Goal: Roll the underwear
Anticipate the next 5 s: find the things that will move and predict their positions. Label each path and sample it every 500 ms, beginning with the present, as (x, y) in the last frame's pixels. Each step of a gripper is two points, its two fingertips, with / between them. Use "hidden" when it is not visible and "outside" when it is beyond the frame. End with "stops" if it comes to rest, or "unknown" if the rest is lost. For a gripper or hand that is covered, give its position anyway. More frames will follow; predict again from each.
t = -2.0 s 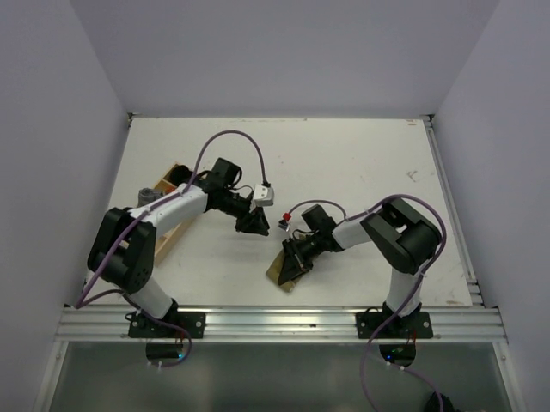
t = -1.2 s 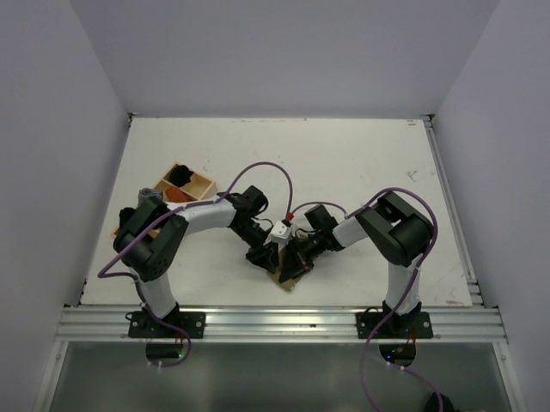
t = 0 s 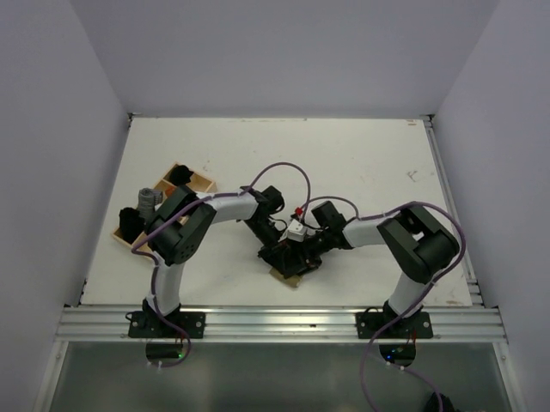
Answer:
olive-tan underwear: (295, 262) (297, 262) (298, 262) (298, 262) (298, 262) (298, 262) (298, 262) (297, 260) (290, 257) (281, 257) (281, 256)
robot's left gripper: (286, 271)/(285, 272) (289, 273)/(288, 274) (290, 273)/(289, 274) (290, 273)/(290, 274) (291, 272)/(291, 272) (291, 272)/(291, 272) (291, 272)/(291, 272) (290, 268)/(290, 270) (274, 249)/(275, 252) (254, 235)/(256, 237) (234, 197)/(237, 199)
robot's right gripper: (284, 276)/(289, 277) (293, 273)/(302, 273) (314, 265)/(328, 267) (331, 243)/(348, 245) (283, 264)/(296, 253) (285, 285)/(294, 271) (293, 286)/(299, 272) (293, 280)/(295, 276) (284, 275)/(286, 272) (275, 274)/(277, 271) (273, 273)/(276, 270)

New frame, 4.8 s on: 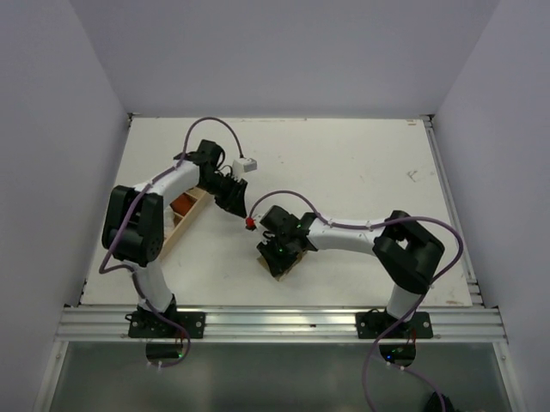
olive-tan underwear: (281, 257) (281, 256) (282, 255) (283, 254) (283, 253) (284, 253) (287, 252) (291, 249) stops
robot's left gripper: (244, 214)/(246, 216) (228, 133)/(230, 134) (242, 184)/(243, 184) (262, 242)/(263, 244) (266, 246)/(265, 255) (272, 250)/(267, 263) (276, 255)/(275, 256) (282, 255)/(281, 256) (286, 252)/(285, 253) stops
robot's right gripper: (274, 274)/(277, 271) (272, 272)/(275, 270) (273, 269)/(275, 269) (275, 267)/(276, 268) (275, 264)/(276, 265) (275, 264)/(277, 265) (277, 263)/(278, 264) (294, 257)/(302, 258) (317, 240)/(330, 240) (289, 258)/(301, 249) (284, 261)/(291, 249)

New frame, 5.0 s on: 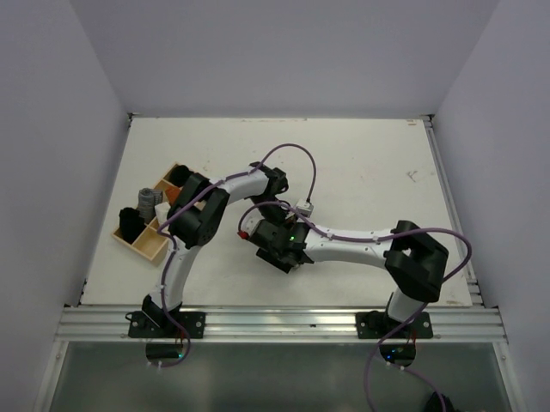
olive-tan underwear: (292, 246) (292, 246) (290, 245) (286, 246) (283, 246) (283, 246) (284, 247) (289, 248) (293, 248) (279, 259) (276, 269)
robot's left gripper: (287, 252)/(286, 253) (287, 252)/(286, 254) (283, 249)/(282, 253) (279, 247)/(278, 251) (274, 247)/(274, 251) (272, 243)/(272, 248) (260, 238)/(261, 243) (248, 219)/(251, 224) (245, 164)/(245, 164) (223, 148)/(223, 148) (253, 205)/(254, 209)
robot's right gripper: (285, 261)/(292, 249) (287, 259)/(290, 253) (285, 257)/(287, 254) (281, 257)/(283, 254) (278, 257)/(280, 255) (278, 257)/(280, 255) (279, 258)/(281, 255) (284, 258)/(286, 255) (288, 256)/(291, 254) (274, 267)/(276, 266) (272, 280)/(273, 279)

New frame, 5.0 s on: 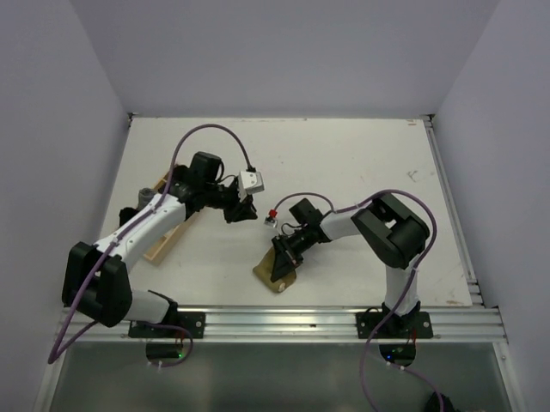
olive-tan underwear: (276, 270) (276, 270) (278, 270) (280, 271) (282, 272) (284, 272) (288, 270) (288, 270) (287, 269) (283, 267) (282, 266)
robot's left gripper: (255, 211)/(256, 216) (262, 254)/(259, 265) (267, 270)/(263, 282) (272, 275)/(271, 276) (277, 275)/(276, 276) (278, 274)/(278, 274) (285, 270)/(285, 271) (285, 270)/(285, 271) (284, 269)/(284, 269) (278, 261)/(278, 263) (270, 251)/(270, 252)
robot's right gripper: (272, 280)/(273, 280) (273, 280)/(274, 280) (274, 281)/(275, 281) (276, 280)/(279, 280) (296, 267)/(304, 268) (323, 240)/(335, 242) (288, 275)/(300, 266) (284, 284)/(292, 270) (287, 277)/(291, 271) (281, 274)/(284, 270) (281, 274)/(284, 270)

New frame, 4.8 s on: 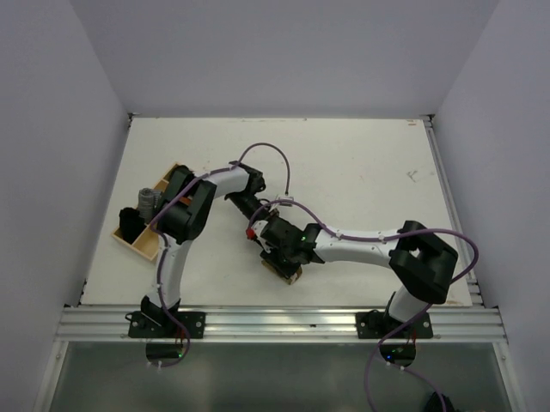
olive-tan underwear: (283, 267) (282, 265) (276, 259) (268, 257) (266, 262) (266, 265) (268, 267) stops
robot's left gripper: (272, 251)/(272, 252) (251, 224)/(253, 226) (220, 159)/(225, 162) (242, 155)/(247, 163) (258, 233)/(257, 243) (264, 257)/(261, 265) (267, 265)/(267, 265) (271, 264)/(271, 264) stops
robot's right gripper: (281, 274)/(284, 270) (279, 273)/(283, 270) (278, 259)/(281, 257) (267, 264)/(268, 263) (266, 268)/(268, 269) (267, 269)/(268, 270) (269, 270)/(272, 270) (292, 266)/(303, 263) (286, 271)/(299, 262) (273, 277)/(281, 262) (274, 275)/(282, 260)

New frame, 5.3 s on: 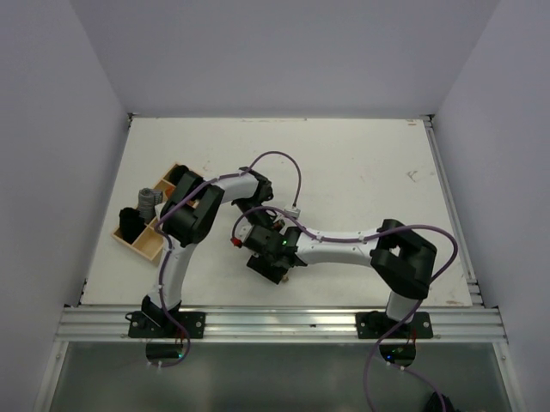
olive-tan underwear: (272, 267) (273, 266) (274, 265) (277, 266) (275, 255) (245, 206) (211, 166) (206, 164) (220, 164) (230, 166) (237, 170)
wooden divider box with rolled garments: (165, 214) (165, 214) (165, 214) (165, 214) (165, 214) (165, 214) (165, 214) (165, 214) (165, 214) (180, 211) (198, 207)
robot's left gripper: (273, 261)/(273, 261) (274, 261)/(274, 261) (277, 256)/(278, 258) (273, 249)/(274, 251) (255, 204)/(259, 206) (190, 114)/(203, 115) (166, 180)/(179, 177) (125, 208)/(138, 197) (136, 249)/(144, 237) (152, 260)/(158, 248) (175, 242)/(177, 240)
robot's right gripper: (274, 274)/(283, 259) (275, 271)/(279, 264) (278, 270)/(282, 264) (279, 271)/(284, 265) (283, 266)/(288, 260) (250, 195)/(255, 190) (213, 171)/(218, 166) (211, 172)/(216, 167) (223, 171)/(228, 166) (238, 163)/(243, 159) (237, 164)/(241, 159)

